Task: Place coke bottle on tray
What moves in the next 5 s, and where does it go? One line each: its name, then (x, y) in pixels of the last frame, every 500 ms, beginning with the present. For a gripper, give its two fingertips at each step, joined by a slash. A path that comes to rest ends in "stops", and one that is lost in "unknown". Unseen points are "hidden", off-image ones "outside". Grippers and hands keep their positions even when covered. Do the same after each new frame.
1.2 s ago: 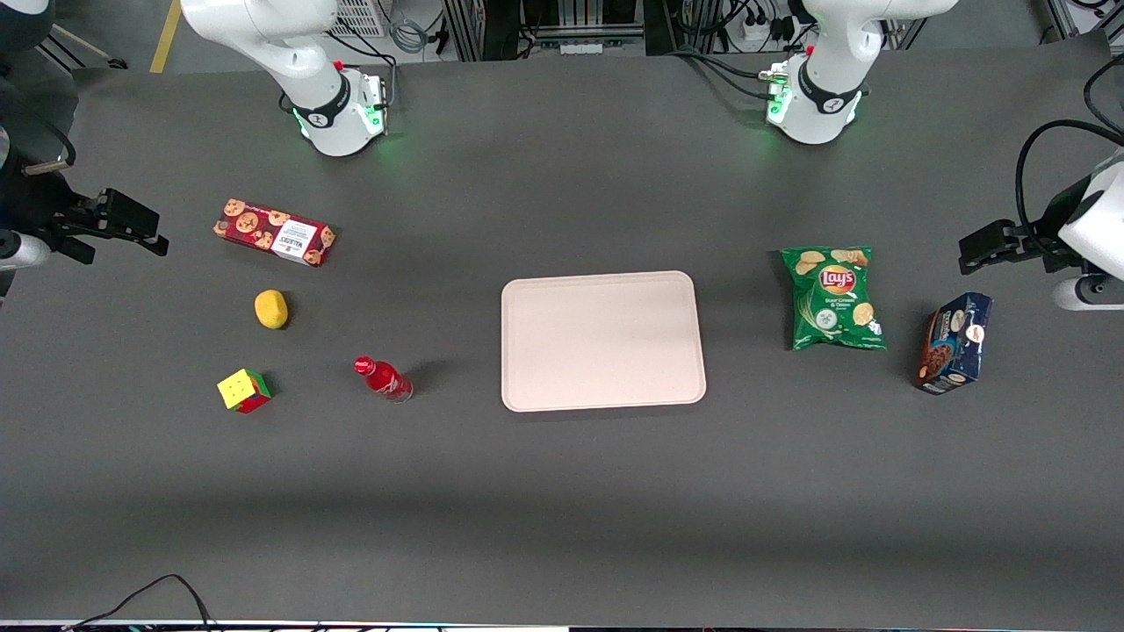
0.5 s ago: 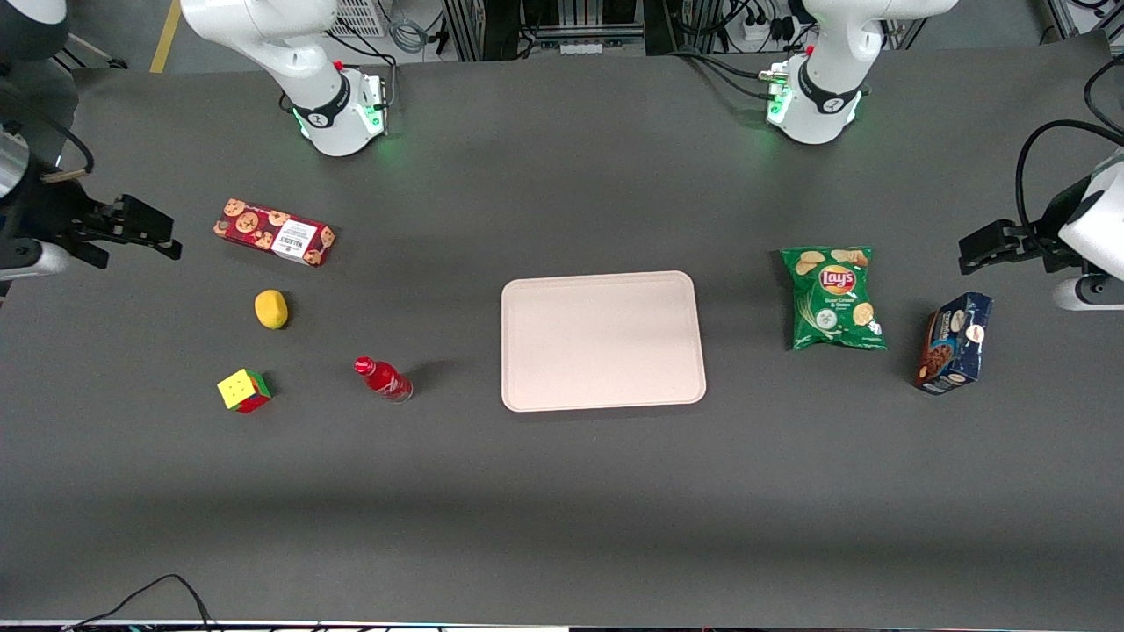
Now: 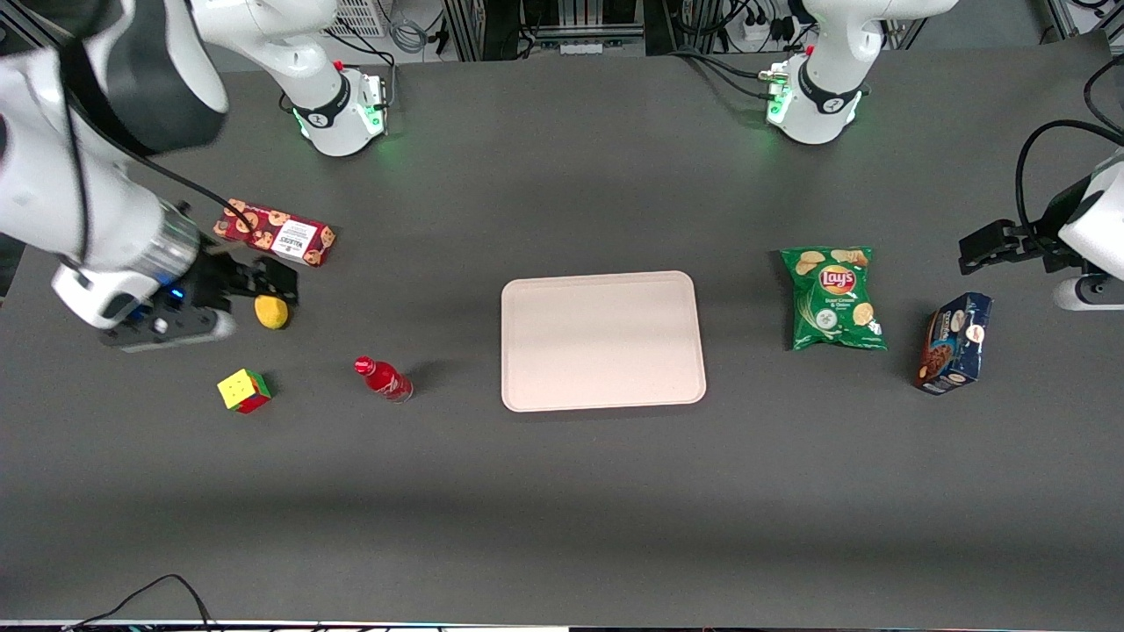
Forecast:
red coke bottle: (383, 377) (383, 377) (383, 377) (383, 377) (382, 378) (377, 377) (370, 315) (459, 301) (522, 304) (528, 338) (527, 342)
gripper: (232, 310)/(295, 301) (309, 361)/(364, 353) (337, 373)/(388, 365) (342, 374)/(389, 366) (359, 374)/(378, 371) (352, 370)/(370, 367) (336, 296)/(358, 292) (410, 246)/(433, 243) (511, 297)/(530, 295) (519, 330)/(537, 329) (517, 335)/(535, 334)

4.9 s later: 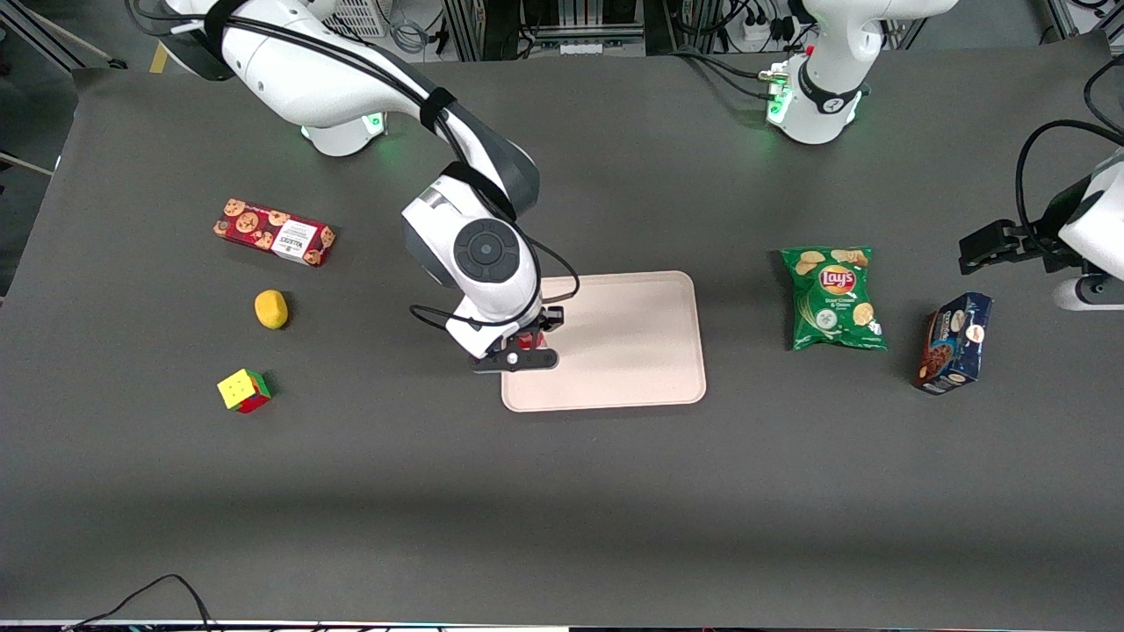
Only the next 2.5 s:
gripper: (518, 334)/(536, 333) (511, 338)/(537, 337) (465, 350)/(521, 351) (316, 314)/(376, 313) (147, 252)/(211, 245) unknown

